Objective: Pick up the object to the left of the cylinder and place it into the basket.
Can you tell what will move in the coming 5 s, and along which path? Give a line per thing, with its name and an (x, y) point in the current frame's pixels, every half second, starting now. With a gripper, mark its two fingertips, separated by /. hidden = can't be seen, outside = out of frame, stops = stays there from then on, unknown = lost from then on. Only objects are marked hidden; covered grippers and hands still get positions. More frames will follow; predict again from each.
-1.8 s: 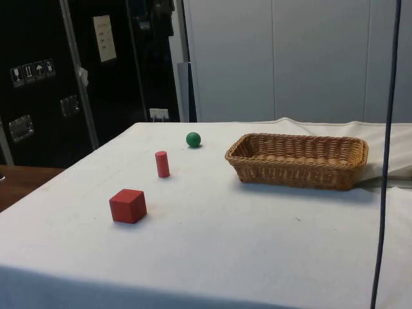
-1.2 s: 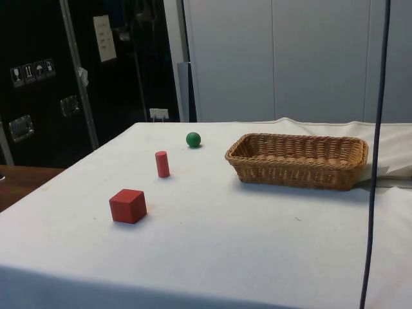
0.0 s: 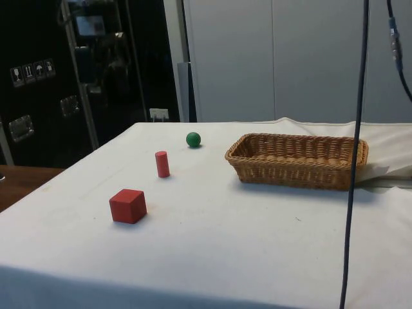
red cube: (128, 206) (128, 206) (128, 206) (128, 206) (128, 206) (129, 205) (130, 204) (132, 201) (133, 192) (130, 173) (134, 157)
robot gripper: (100, 106)/(122, 86) (99, 128)/(121, 108) (99, 150)/(121, 130) (101, 171)/(124, 150) (109, 189)/(131, 167) (115, 199)/(133, 180) (120, 210)/(135, 194) (124, 209)/(137, 193) (126, 200)/(139, 185) (122, 180)/(135, 167) (126, 165)/(139, 152)

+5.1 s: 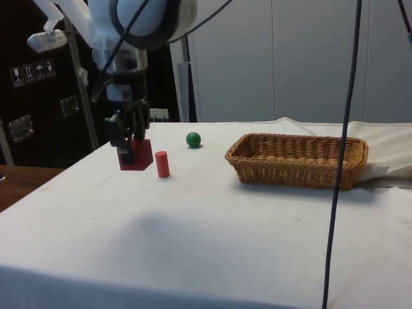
red cube: (135, 154) (149, 142) (170, 134) (195, 131) (218, 129) (238, 128) (253, 126) (264, 127) (270, 133) (276, 138) (279, 144)
robot gripper: (127, 162)/(140, 149) (142, 150)/(153, 138) (164, 142)/(174, 130) (190, 138)/(197, 126) (214, 136)/(220, 124) (236, 135)/(239, 124) (251, 132)/(253, 122) (263, 133)/(263, 123) (270, 139)/(269, 129) (277, 145)/(276, 135) (281, 151)/(278, 140)

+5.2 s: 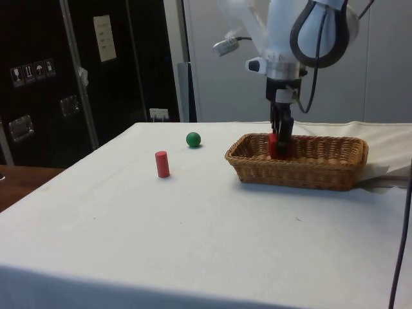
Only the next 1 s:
robot gripper: (282, 153)/(279, 142) (285, 156)/(279, 136) (273, 145)/(268, 128)

